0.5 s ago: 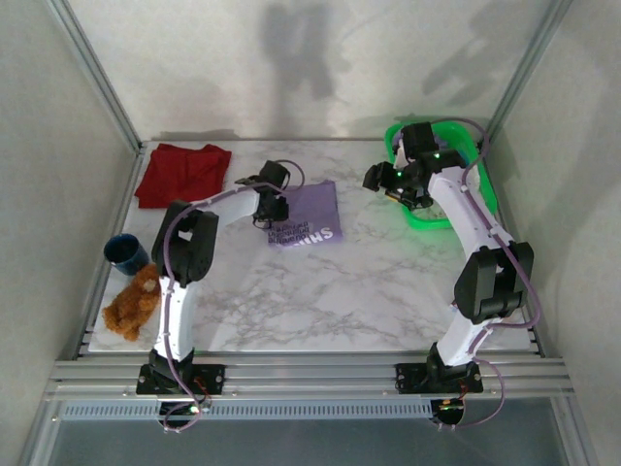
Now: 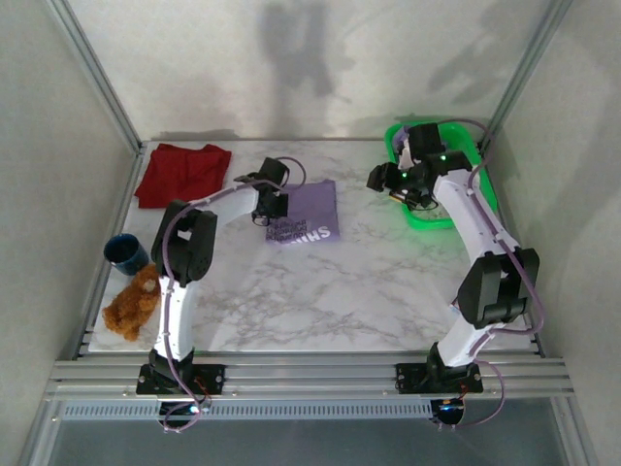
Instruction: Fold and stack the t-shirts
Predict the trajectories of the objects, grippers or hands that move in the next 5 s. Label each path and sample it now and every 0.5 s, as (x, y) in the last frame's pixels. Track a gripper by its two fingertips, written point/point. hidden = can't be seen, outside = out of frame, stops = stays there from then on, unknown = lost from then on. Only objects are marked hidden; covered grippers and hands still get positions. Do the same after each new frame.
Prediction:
folded purple t-shirt with white lettering: (301, 212) (279, 199) (257, 187) (237, 179) (218, 173) (203, 165) (194, 158) (185, 164) (178, 172) stops
robot's left gripper: (276, 211)/(276, 211) (256, 188)/(256, 188) (241, 166)/(241, 166) (217, 155)/(218, 155) (200, 149)/(200, 149) (188, 139)/(189, 139) (172, 136)/(172, 136) (162, 154)/(163, 154) (152, 165)/(153, 165) (131, 162)/(163, 162) (125, 144)/(165, 138)
robot's right gripper: (372, 187)/(391, 195) (372, 188)/(391, 197) (373, 191)/(392, 199) (374, 189)/(392, 197) (373, 189)/(391, 198) (373, 188)/(391, 197) (373, 187)/(391, 195) (372, 185)/(391, 193) (360, 184)/(379, 192) (358, 186)/(382, 195) (386, 200)/(420, 210)

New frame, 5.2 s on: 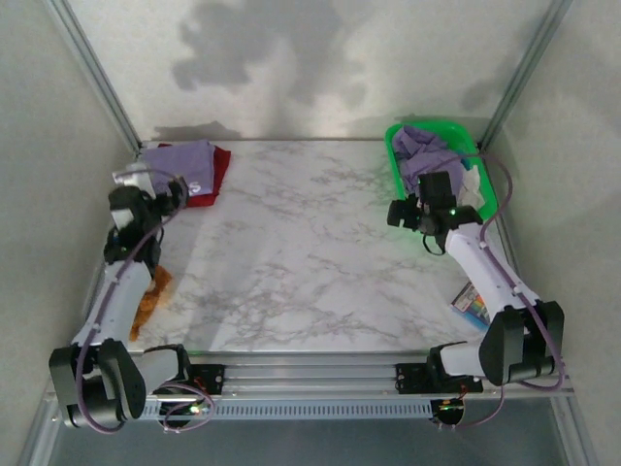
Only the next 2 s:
robot's left gripper: (138, 186)/(175, 178) (154, 228)/(188, 218) (158, 239)/(191, 227) (164, 228)/(197, 220) (162, 226)/(196, 217)
robot's right gripper: (397, 214)/(432, 221) (407, 223)/(442, 228) (411, 214)/(445, 219) (407, 229)/(439, 233) (405, 226)/(437, 229)

